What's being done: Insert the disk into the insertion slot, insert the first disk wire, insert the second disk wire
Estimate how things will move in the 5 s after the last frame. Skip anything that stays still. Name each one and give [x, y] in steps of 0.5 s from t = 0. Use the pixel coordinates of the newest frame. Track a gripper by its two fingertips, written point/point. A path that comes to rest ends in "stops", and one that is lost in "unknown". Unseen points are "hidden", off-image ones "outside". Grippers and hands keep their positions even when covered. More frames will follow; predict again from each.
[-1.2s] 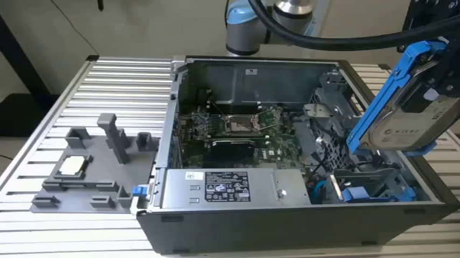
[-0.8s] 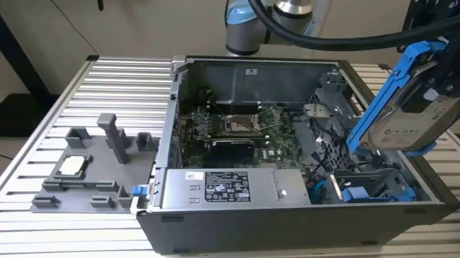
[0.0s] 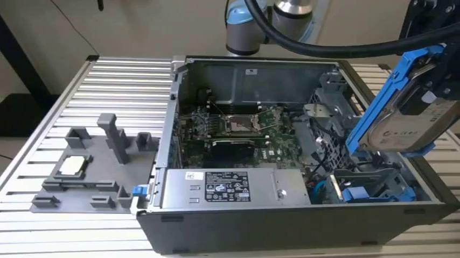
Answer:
hard disk in blue caddy: [412, 107] [412, 110] [412, 114] [413, 118] [413, 121] [413, 124] [412, 127] [412, 130] [411, 133] [409, 137] [407, 141]
gripper: [397, 99]/[408, 112] [397, 101]/[408, 114] [400, 107]/[411, 120] [400, 112]/[412, 125] [400, 113]/[411, 127] [399, 114]/[411, 127] [400, 115]/[411, 129] [399, 118]/[410, 131] [395, 122]/[406, 136] [392, 126]/[403, 139] [390, 129]/[401, 142]

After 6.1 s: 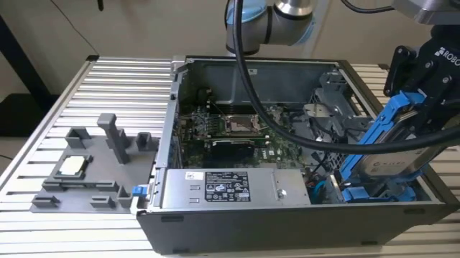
hard disk in blue caddy: [403, 146] [401, 150] [398, 153] [395, 157] [392, 161] [389, 165] [386, 168] [384, 171] [381, 174] [379, 177] [376, 182]
gripper: [386, 133]/[395, 147] [383, 136]/[392, 149] [381, 138]/[391, 151] [380, 141]/[388, 154] [377, 144]/[385, 157] [374, 147]/[382, 160] [371, 150]/[379, 164] [369, 154]/[376, 167] [366, 157]/[374, 170] stops

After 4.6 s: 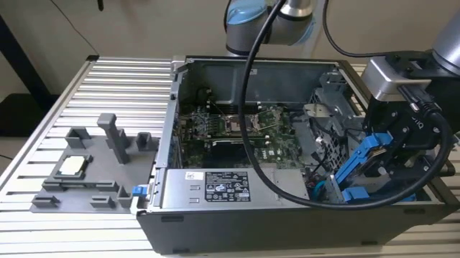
hard disk in blue caddy: [379, 178] [375, 183] [371, 188] [366, 196] [363, 200] stops
gripper: [365, 160]/[372, 173] [365, 159]/[372, 173] [364, 157]/[373, 175] [364, 157]/[373, 175] [363, 154]/[375, 177] [367, 150]/[380, 172] [369, 146]/[383, 169] [372, 144]/[385, 166] [372, 144]/[385, 166] [371, 141]/[385, 164] [374, 139]/[388, 162]

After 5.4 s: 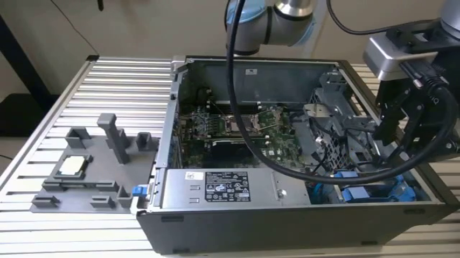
gripper: [379, 137]/[393, 160] [385, 135]/[399, 157] [381, 130]/[396, 151] [381, 129]/[397, 148] [383, 129]/[400, 149] [384, 131]/[401, 150] stops

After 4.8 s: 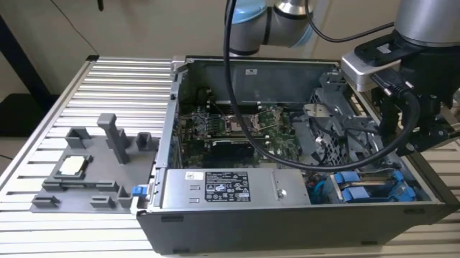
gripper: [386, 132]/[403, 151] [385, 132]/[403, 151] [385, 132]/[403, 151] [383, 132]/[400, 150] [382, 131]/[399, 149] [384, 133]/[397, 148] [387, 138]/[393, 143] [388, 138]/[392, 143] [388, 138]/[392, 143] [391, 139]/[395, 143] [392, 141]/[396, 145]

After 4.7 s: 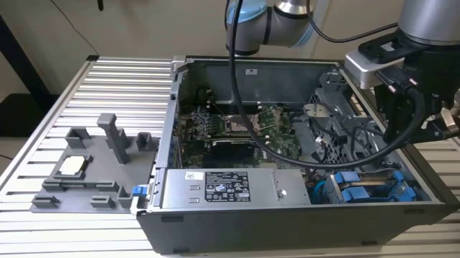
gripper: [391, 139]/[395, 144] [393, 142]/[397, 146] [391, 144]/[395, 149] [387, 146]/[391, 151] [383, 147]/[387, 151] [381, 146]/[385, 150] [382, 145]/[385, 150] [382, 147]/[385, 151] [381, 148]/[384, 153] stops

